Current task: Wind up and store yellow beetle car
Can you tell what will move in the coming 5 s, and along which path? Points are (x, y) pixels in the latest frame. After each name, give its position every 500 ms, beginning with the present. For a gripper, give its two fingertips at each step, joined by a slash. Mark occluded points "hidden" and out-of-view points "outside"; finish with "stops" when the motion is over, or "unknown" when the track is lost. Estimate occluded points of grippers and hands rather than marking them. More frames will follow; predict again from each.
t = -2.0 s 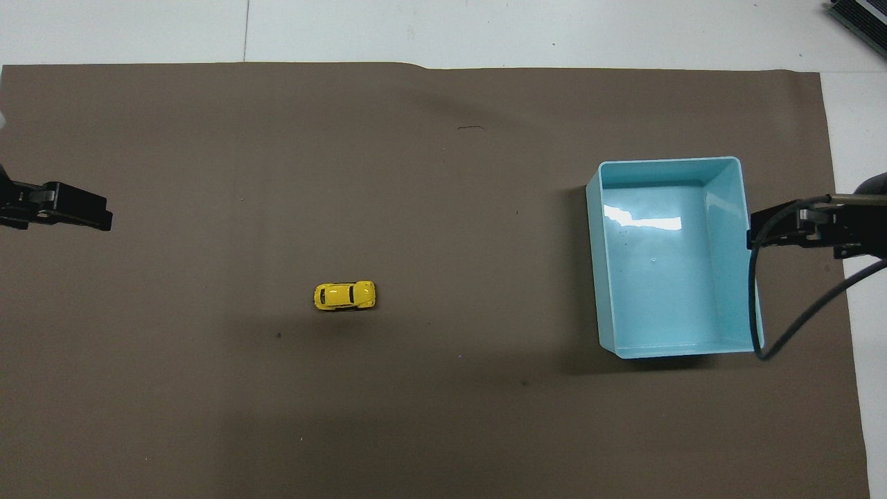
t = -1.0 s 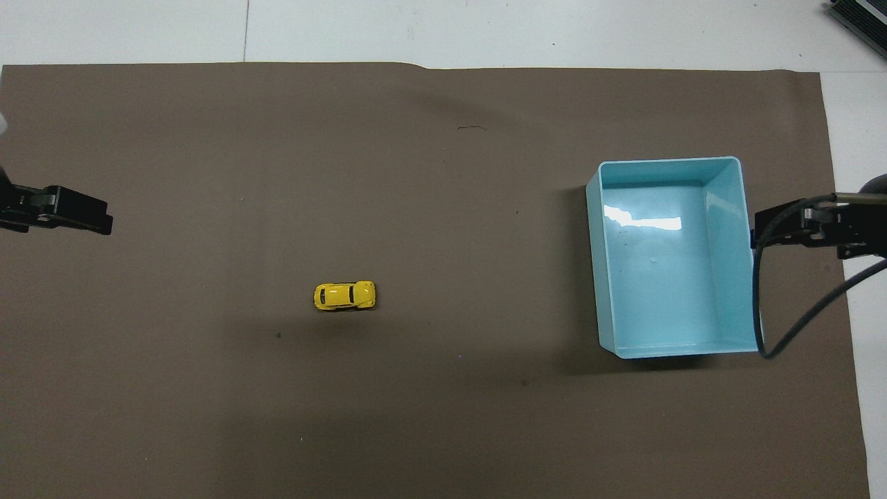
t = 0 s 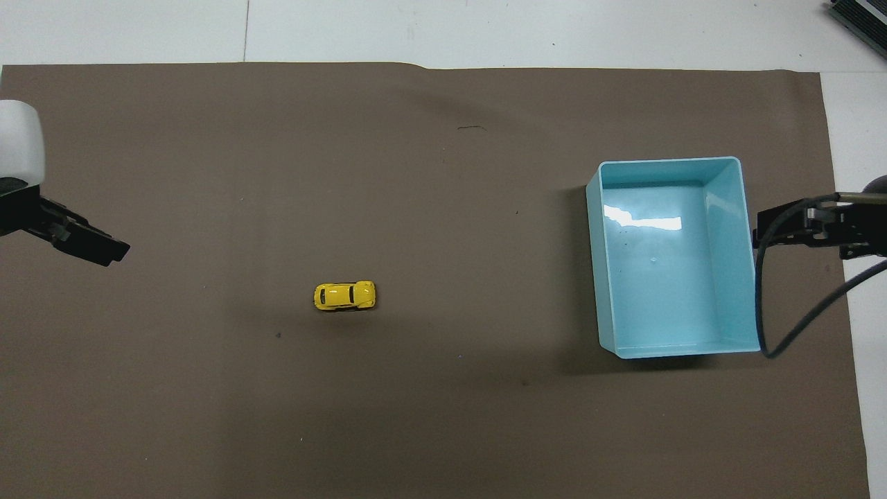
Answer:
yellow beetle toy car: (345, 295) (345, 295) (345, 295) (345, 295) (345, 295) (345, 295) (345, 295) (344, 294) (328, 292) (296, 288) (263, 281)
robot's left gripper: (118, 251)/(58, 213) (124, 259)/(94, 202) (178, 248)/(166, 188) (232, 258)/(233, 204) (295, 282)/(297, 231) (334, 304)/(333, 254) (344, 311)/(339, 270) (343, 302)/(341, 280) (324, 301)/(322, 278) (285, 295)/(283, 272) (255, 290)/(253, 268)

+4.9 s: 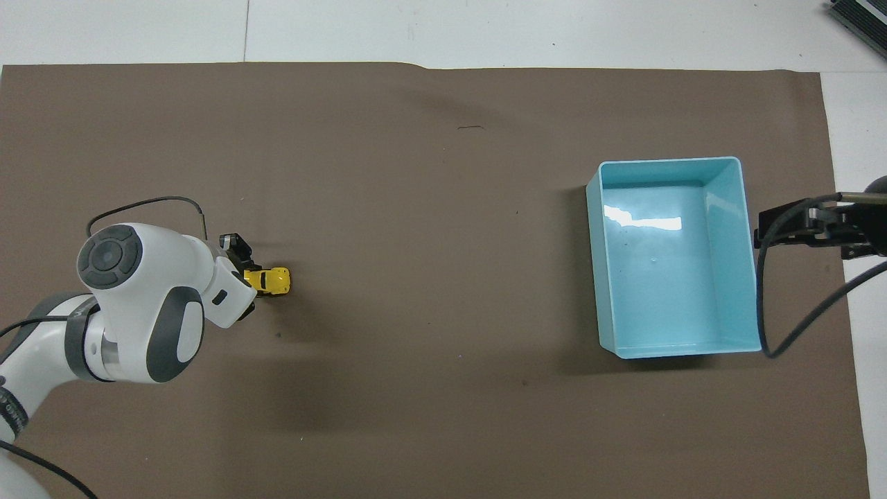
yellow beetle toy car: (261, 281) (280, 281) (338, 279) (507, 267) (539, 263) (553, 261) stops
robot's left gripper: (255, 290)/(253, 268) (246, 297)/(243, 259) (222, 275)/(203, 222) (164, 247)/(110, 215) (118, 221)/(48, 207) (109, 225)/(33, 219) (88, 235)/(7, 228) (87, 236)/(6, 229) (79, 236)/outside stops
robot's right gripper: (843, 249)/(761, 239) (843, 249)/(761, 239) (843, 249)/(761, 239) (847, 249)/(764, 239) (839, 245)/(758, 258) (809, 244)/(757, 301) (741, 235)/(721, 308) (661, 227)/(652, 294) (592, 229)/(587, 287) (578, 230)/(573, 282) (566, 226)/(561, 275)

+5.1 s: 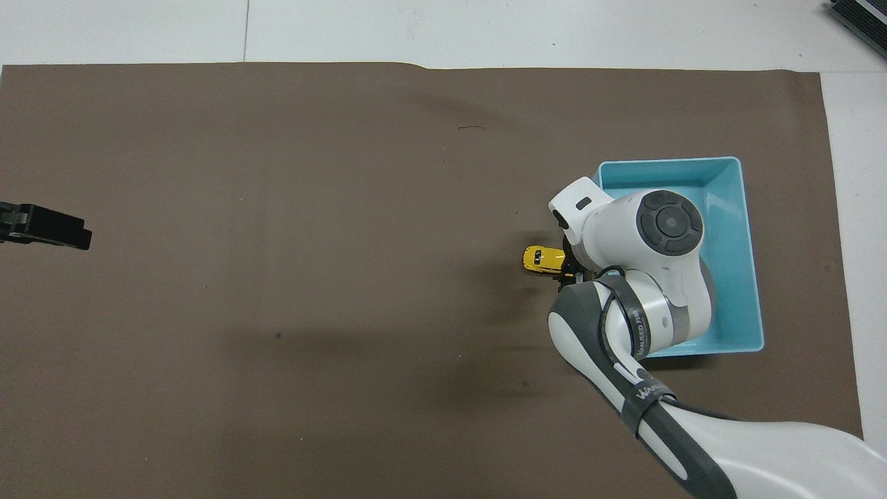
yellow beetle toy car: (553, 261) (553, 261) (553, 264) (548, 259) (548, 244) (620, 234) (685, 243) (672, 257) (659, 264) stops
robot's right gripper: (565, 226)/(559, 274) (561, 232)/(557, 279) (555, 245)/(552, 281) (551, 247)/(549, 270) (533, 227)/(530, 252) (620, 220)/(618, 246) (692, 225)/(694, 251) (668, 252)/(669, 276) (658, 253)/(659, 281) (668, 231)/(672, 282) (717, 204)/(713, 263)

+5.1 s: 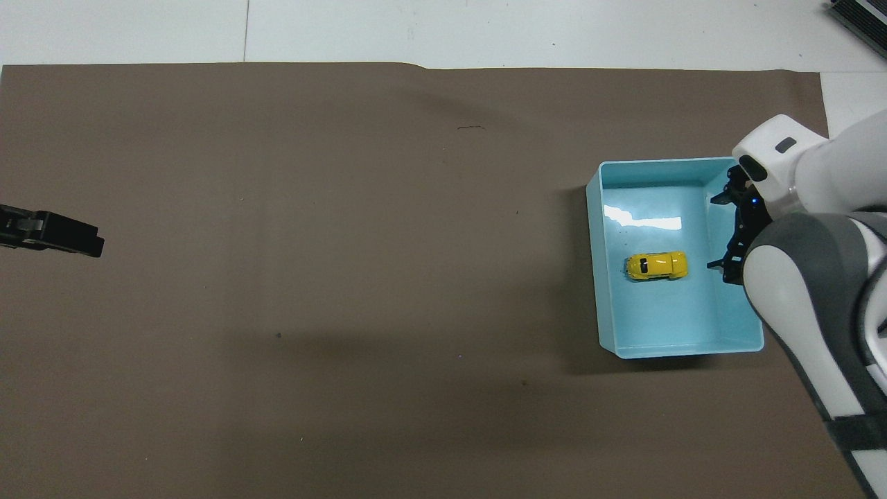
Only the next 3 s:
robot's right gripper: (727, 204)/(719, 264) (805, 225)/(758, 280) (818, 249)/(741, 255) (847, 252)/(773, 233) (823, 235)/(750, 224) (798, 238)/(720, 235) (828, 247)/(748, 241)

